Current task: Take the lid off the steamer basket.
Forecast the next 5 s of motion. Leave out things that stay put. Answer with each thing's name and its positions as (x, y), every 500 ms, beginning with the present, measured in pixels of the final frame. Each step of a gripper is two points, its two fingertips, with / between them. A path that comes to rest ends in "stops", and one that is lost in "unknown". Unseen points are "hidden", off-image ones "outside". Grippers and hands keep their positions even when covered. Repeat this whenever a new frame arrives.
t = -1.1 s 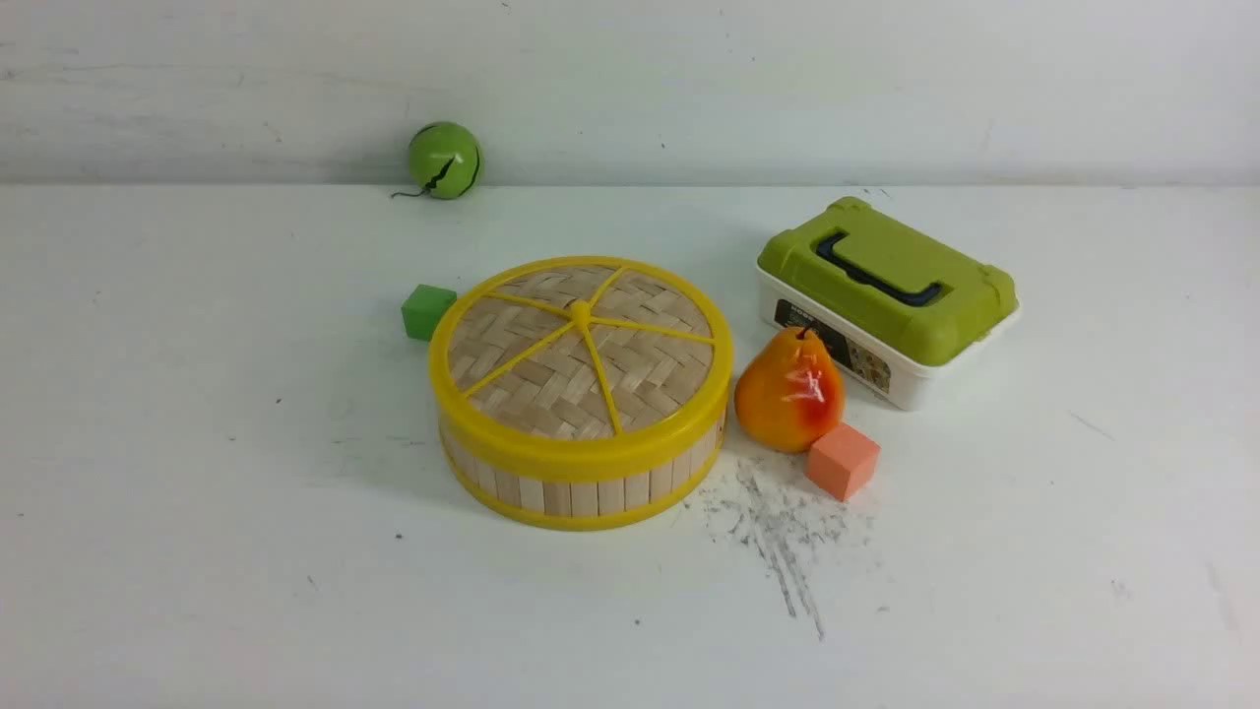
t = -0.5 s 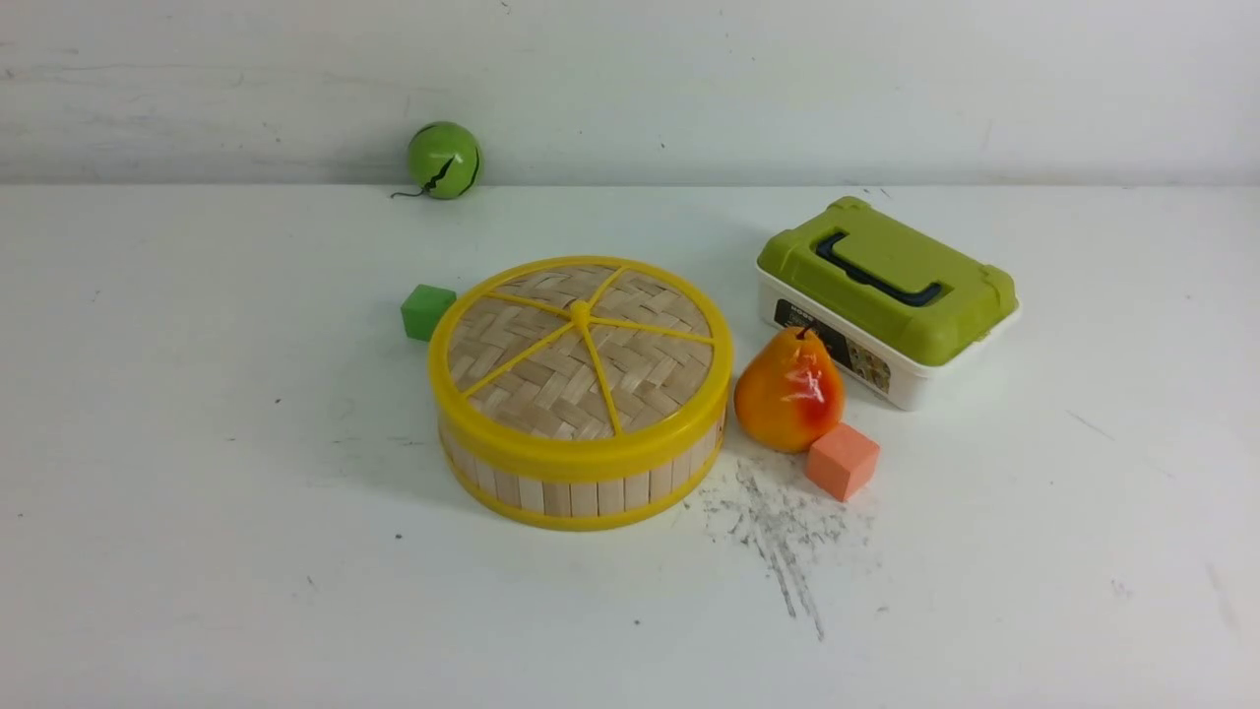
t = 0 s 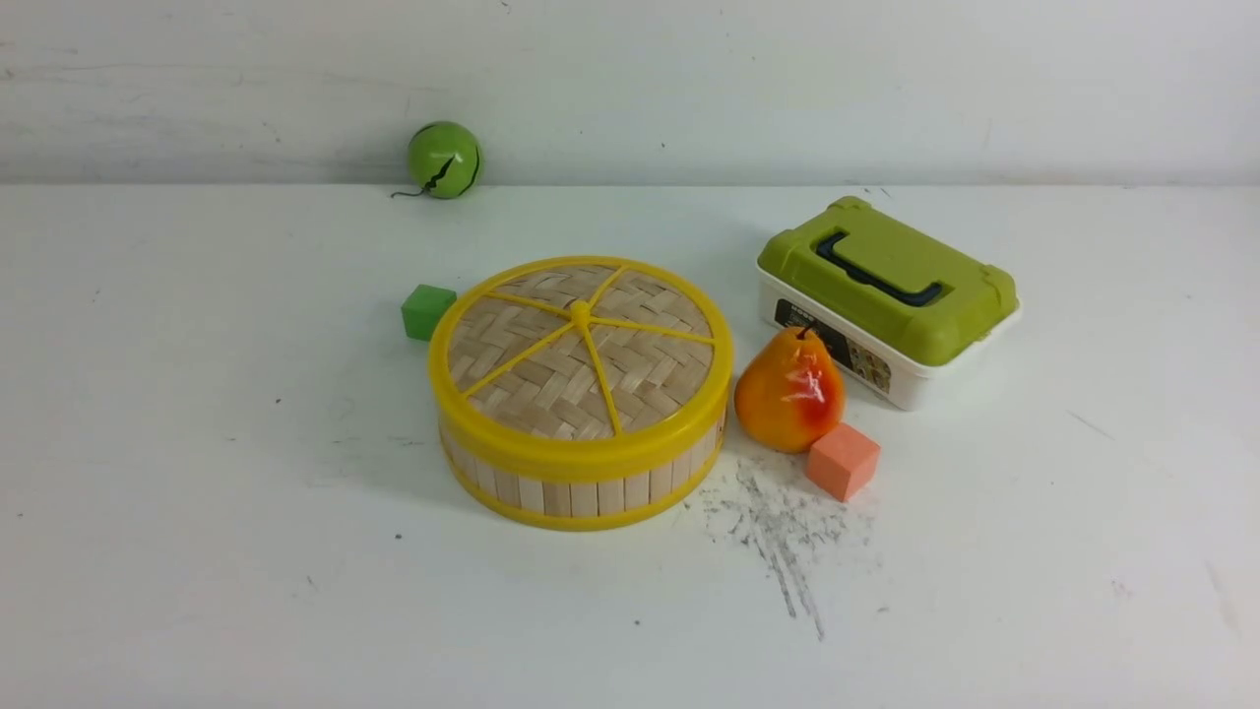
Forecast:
woven steamer lid with yellow rim: (581, 362) (581, 362) (581, 362) (581, 362) (581, 362) (581, 362) (581, 362) (581, 362) (581, 362) (592, 305) (361, 113)
robot's left gripper: outside outside outside outside (398, 223)/(398, 223) (581, 222)/(581, 222) (554, 265)/(588, 270) (556, 283)/(603, 298) (573, 303)/(612, 312) (584, 252)/(600, 256) outside

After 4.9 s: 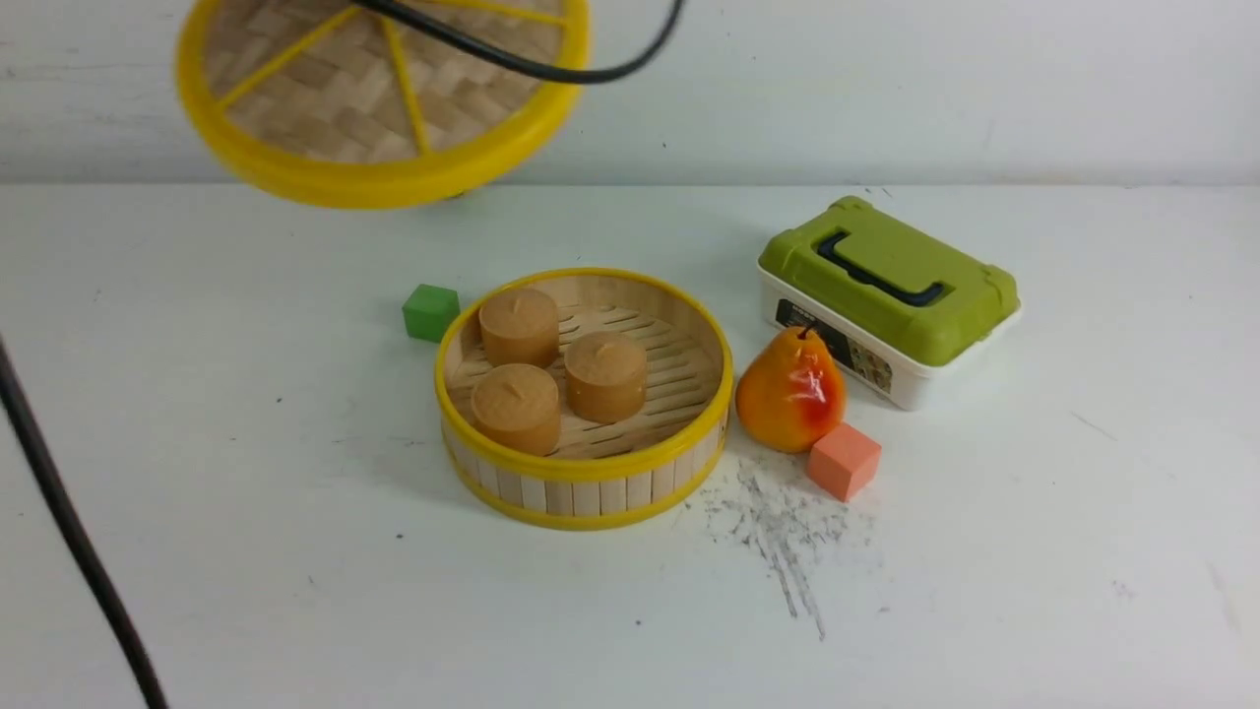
woven steamer lid with yellow rim: (382, 67) (226, 408) (262, 435) stops
robot's left gripper: outside (208, 339)/(225, 338) (241, 385)/(268, 382) (259, 98)/(259, 98) (178, 234)/(178, 234) (187, 496)/(187, 496) outside outside outside stops

